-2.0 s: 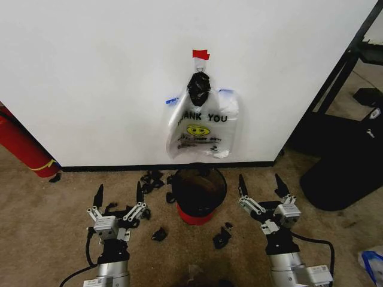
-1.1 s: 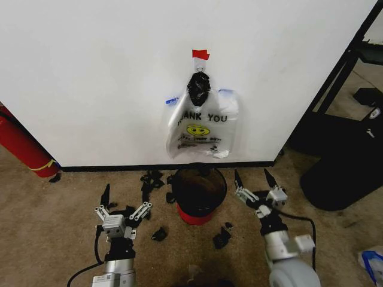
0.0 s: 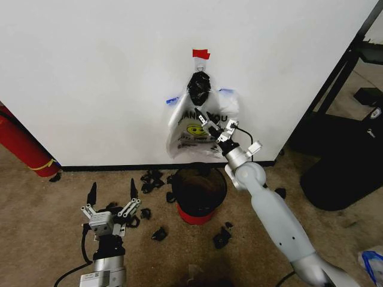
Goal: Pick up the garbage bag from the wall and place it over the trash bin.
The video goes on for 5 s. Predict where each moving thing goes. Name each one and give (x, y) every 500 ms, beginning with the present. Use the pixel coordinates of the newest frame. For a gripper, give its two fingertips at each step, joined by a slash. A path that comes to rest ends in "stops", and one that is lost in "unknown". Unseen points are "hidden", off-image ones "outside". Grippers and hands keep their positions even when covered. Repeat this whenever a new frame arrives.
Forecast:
clear plastic bag with blue tape: (203, 121) (203, 121) (203, 121) (203, 121) (203, 121) (203, 124) (209, 130) (216, 135) (223, 140) (225, 149) (222, 154)
robot's left gripper: (96, 184)/(130, 179) (96, 183)/(130, 177) (98, 182)/(131, 177) (98, 182)/(131, 177) (97, 180)/(130, 175) (96, 180)/(131, 174) (96, 179)/(132, 174) (99, 179)/(134, 174) stops
robot's right gripper: (206, 112)/(197, 109) (200, 105)/(191, 102) (199, 101)/(193, 98) (199, 98)/(197, 97) (200, 99)/(200, 99) (203, 110)/(203, 110) (209, 142)/(209, 142) (218, 161)/(218, 161) (228, 179)/(227, 179) (240, 206)/(240, 207) (240, 221)/(240, 221)

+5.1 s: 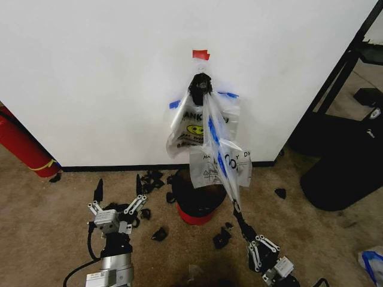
clear plastic bag with blue tape: (221, 154) (214, 143) (202, 137) (203, 137) (204, 137) (205, 137) (205, 137) (205, 137) (206, 137) (207, 138) (208, 140)
robot's left gripper: (102, 180)/(136, 175) (118, 180)/(149, 175) (144, 150)/(172, 150) (188, 130)/(214, 135) (197, 129)/(221, 135) (195, 129)/(211, 132) (199, 132)/(202, 132) (196, 129)/(196, 129) (199, 136)/(199, 136) (208, 140)/(208, 140) (209, 142)/(209, 142)
robot's right gripper: (240, 222)/(240, 222) (233, 177)/(233, 177) (216, 171)/(216, 171) (224, 171)/(224, 172) (224, 172)/(224, 172) (225, 171)/(225, 171) (226, 169)/(226, 169) (231, 171)/(226, 173) (252, 170)/(233, 182) (254, 139)/(232, 154) (227, 130)/(210, 147)

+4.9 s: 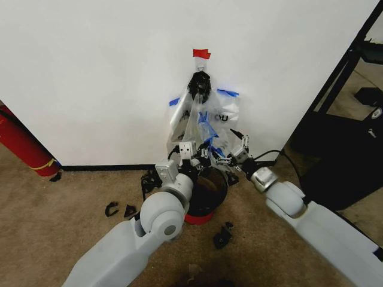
clear plastic bag with blue tape: (208, 140) (209, 140) (208, 141) (207, 140) (205, 142) (203, 156) (207, 174) (201, 173) (198, 179) (201, 186) (200, 193)
robot's left gripper: (208, 142)/(208, 142) (212, 144)/(212, 144) (213, 146)/(214, 146) (209, 144)/(209, 144) (193, 142)/(193, 142) (184, 167)/(184, 167) (179, 173)/(179, 173) (179, 167)/(179, 167) (174, 183)/(175, 183) (170, 196)/(170, 196) (172, 204)/(172, 204)
robot's right gripper: (228, 131)/(210, 148) (219, 132)/(207, 149) (214, 139)/(209, 146) (216, 140)/(215, 140) (225, 137)/(225, 137) (240, 161)/(240, 161) (246, 168)/(246, 168) (226, 165)/(226, 165) (227, 178)/(227, 178) (239, 191)/(239, 191) (235, 195)/(235, 195)

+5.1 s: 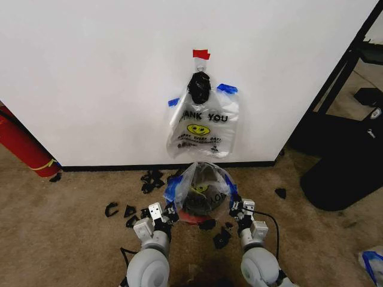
robot's left gripper: (172, 203)/(172, 203) (170, 199)/(170, 199) (174, 206)/(174, 206) (171, 206)/(172, 206) (162, 211)/(173, 209) (150, 205)/(175, 201) (150, 177)/(173, 179) (164, 161)/(182, 163) (174, 166)/(190, 169) (184, 168)/(189, 169) (182, 169)/(183, 169)
robot's right gripper: (235, 194)/(235, 194) (230, 186)/(230, 186) (229, 187)/(229, 187) (227, 184)/(227, 184) (239, 190)/(229, 191) (265, 192)/(242, 194) (304, 189)/(276, 189) (331, 213)/(299, 210) (336, 210)/(303, 206) (344, 207)/(311, 202) (351, 197)/(318, 192)

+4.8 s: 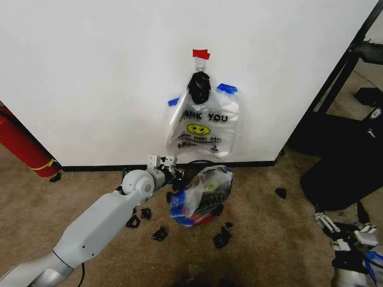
clear plastic bag with blue tape: (202, 196) (199, 195) (197, 195) (198, 199) stops
black and red trash bin: (202, 192) (196, 190) (192, 189) (189, 193) (188, 197) stops
robot's left gripper: (185, 169)/(186, 169) (175, 170)/(175, 170) (165, 177)/(166, 177) (162, 188)/(163, 187) (163, 193)/(164, 192) (155, 193)/(165, 187) (122, 176)/(144, 166) (114, 181)/(139, 174) (105, 178)/(131, 171) (112, 178)/(137, 171) (113, 180)/(137, 172)
robot's right gripper: (357, 201)/(323, 195) (323, 201)/(294, 196) (306, 200)/(279, 196) (302, 205)/(275, 202) (301, 207)/(273, 205) (303, 205)/(275, 202) (289, 192)/(263, 189) (254, 180)/(232, 180) (225, 186)/(203, 185) (227, 192)/(206, 188) (225, 198)/(203, 193)

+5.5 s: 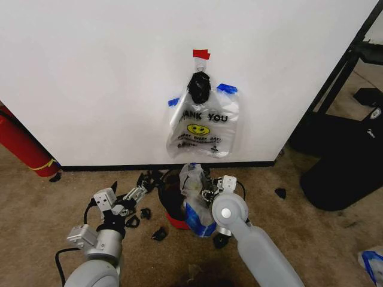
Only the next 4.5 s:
clear plastic bag with blue tape: (198, 200) (197, 199) (197, 198) (198, 197) (202, 195) (202, 194) (204, 196) (206, 198) stops
robot's left gripper: (117, 183)/(141, 175) (117, 182)/(141, 174) (117, 182)/(142, 174) (119, 184)/(143, 176) (136, 173)/(161, 170) (167, 169)/(192, 176) (175, 167)/(198, 172) (176, 172)/(197, 175) (181, 175)/(193, 176) (187, 175)/(187, 175)
robot's right gripper: (224, 196)/(206, 193) (217, 196)/(205, 193) (211, 199)/(210, 199) (209, 197)/(209, 197) (214, 195)/(214, 195) (215, 193)/(215, 193) (213, 194)/(213, 194) (216, 195)/(216, 195) stops

